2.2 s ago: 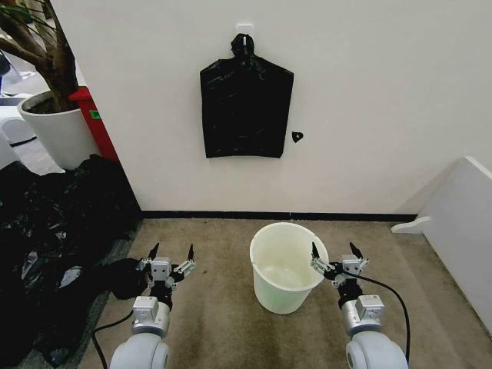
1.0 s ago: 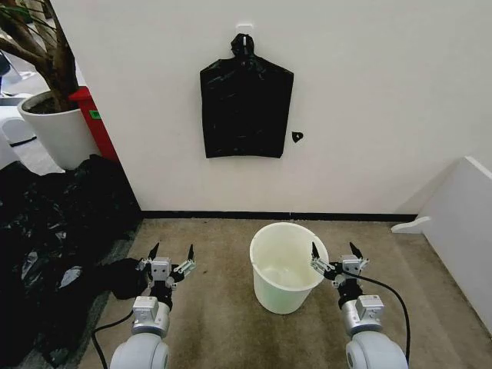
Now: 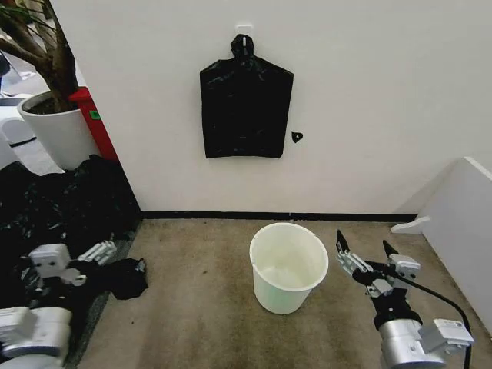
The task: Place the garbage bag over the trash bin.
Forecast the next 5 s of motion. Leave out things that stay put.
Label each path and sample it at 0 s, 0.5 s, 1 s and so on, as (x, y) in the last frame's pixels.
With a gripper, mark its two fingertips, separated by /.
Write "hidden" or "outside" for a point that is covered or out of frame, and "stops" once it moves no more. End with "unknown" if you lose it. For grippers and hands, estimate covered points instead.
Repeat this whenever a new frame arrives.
robot's left gripper: (64, 229)/(110, 225) (36, 214)/(88, 211) (37, 218)/(89, 215) (46, 212)/(99, 213) (48, 214)/(100, 215) (47, 220)/(98, 220) (36, 204)/(90, 205) (45, 205)/(97, 207) (52, 203)/(105, 208) (49, 207)/(101, 210) (71, 209)/(115, 212)

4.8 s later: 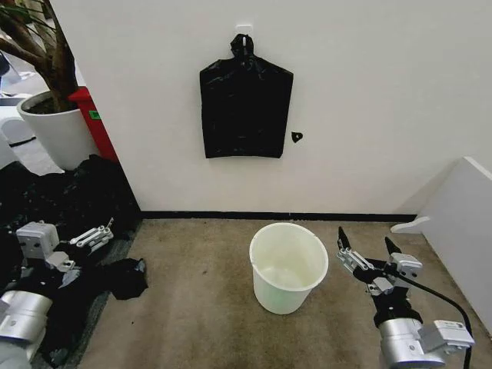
robot's left gripper: (63, 202)/(110, 206) (86, 225)/(128, 227) (93, 257)/(136, 261) (98, 241)/(140, 243) (79, 239)/(124, 240) (74, 237)/(121, 239) (75, 238)/(122, 239) (78, 237)/(126, 238) stops
robot's right gripper: (383, 235)/(344, 229) (381, 237)/(341, 231) (369, 238)/(331, 232) (368, 230)/(333, 223) (329, 180)/(309, 169) (269, 117)/(262, 90) (254, 73)/(249, 39) (257, 72)/(251, 45) (254, 65)/(249, 42) (252, 57)/(250, 48) (252, 60)/(252, 60)

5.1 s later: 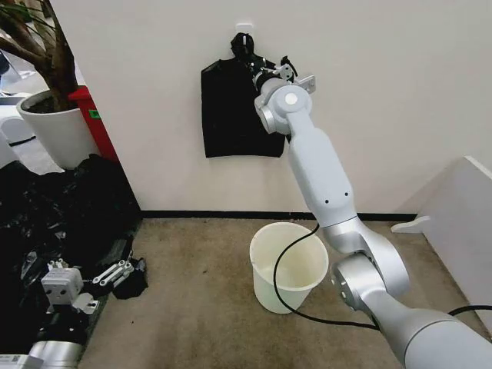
robot's left gripper: (79, 236)/(127, 237) (78, 236)/(126, 237) (77, 234)/(126, 235) (78, 234)/(127, 235) (78, 233)/(127, 234) (80, 230)/(129, 232) (81, 230)/(129, 232) (83, 228)/(131, 231) (122, 185)/(163, 197) (106, 135)/(147, 145) (150, 103)/(185, 111)
robot's right gripper: (253, 63)/(253, 62) (238, 106)/(238, 105) (220, 154)/(220, 154) (225, 169)/(225, 168) (234, 128)/(234, 128) (228, 153)/(228, 153) (233, 171)/(233, 171) (235, 162)/(235, 162) (231, 150)/(231, 150) (213, 153)/(212, 153) (226, 154)/(225, 154)

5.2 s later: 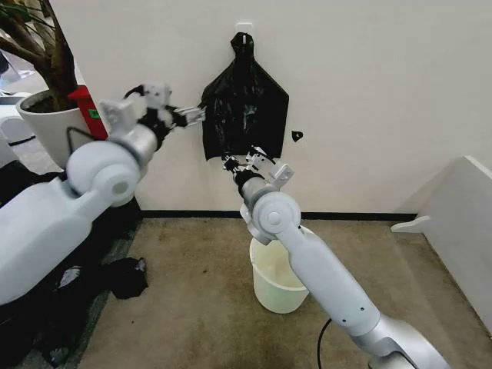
robot's left gripper: (171, 92)/(206, 99) (198, 107)/(229, 120) (206, 103)/(234, 118) (216, 104)/(243, 121) (222, 109)/(249, 126) (224, 109)/(251, 126) (224, 106)/(250, 123) (207, 100)/(233, 116) (198, 92)/(226, 109) (188, 91)/(218, 107) (206, 90)/(238, 107)
robot's right gripper: (227, 153)/(227, 153) (232, 152)/(232, 152) (236, 152)/(236, 152) (235, 152)/(235, 152) (236, 151)/(236, 151) (239, 149)/(239, 148) (237, 151)/(237, 151) (248, 150)/(248, 150) (265, 153)/(265, 153) stops

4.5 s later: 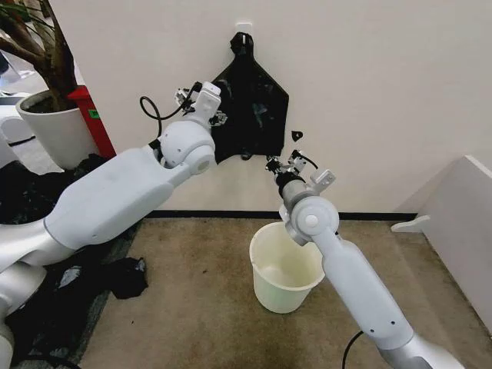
robot's left gripper: (188, 91)/(218, 107) (206, 90)/(238, 107) (227, 104)/(254, 120) (225, 100)/(253, 114) (213, 90)/(241, 104) (204, 82)/(233, 95) (208, 82)/(227, 90) (211, 82)/(212, 83) (214, 77)/(214, 77) (229, 68)/(229, 68) (226, 67)/(226, 67)
robot's right gripper: (269, 153)/(269, 153) (266, 153)/(266, 153) (265, 153)/(265, 153) (267, 155)/(267, 155) (267, 157)/(267, 157) (265, 160)/(265, 160) (267, 161)/(267, 161) (276, 162)/(276, 162) (283, 161)/(280, 159) (304, 120)/(287, 113) (297, 100)/(267, 93)

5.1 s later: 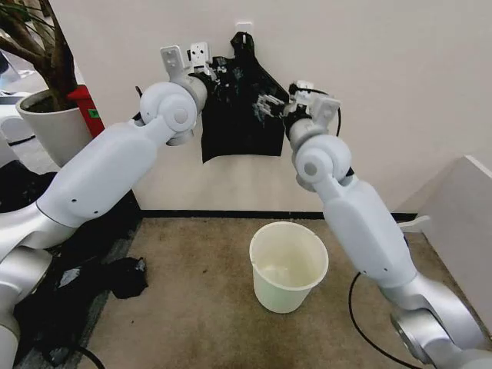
black garbage bag: (239, 103) (236, 102) (233, 100) (232, 100) (231, 100) (229, 99) (227, 97) (226, 96) (228, 96) (231, 100) (234, 107)
robot's left gripper: (223, 66)/(223, 66) (223, 64)/(223, 64) (218, 59)/(219, 59) (209, 58)/(209, 58) (197, 58)/(197, 58) (199, 54)/(199, 54) (206, 48)/(206, 48) (208, 48)/(208, 48) (206, 45)/(207, 45) (199, 50)/(199, 50) (188, 60)/(188, 60)
robot's right gripper: (294, 94)/(263, 87) (269, 95)/(238, 91) (269, 88)/(242, 90) (260, 90)/(250, 91) (269, 88)/(269, 88) (262, 93)/(261, 93) (260, 84)/(240, 81) (263, 93)/(232, 88) (270, 100)/(247, 96) (265, 95)/(259, 94) (270, 86)/(270, 86)

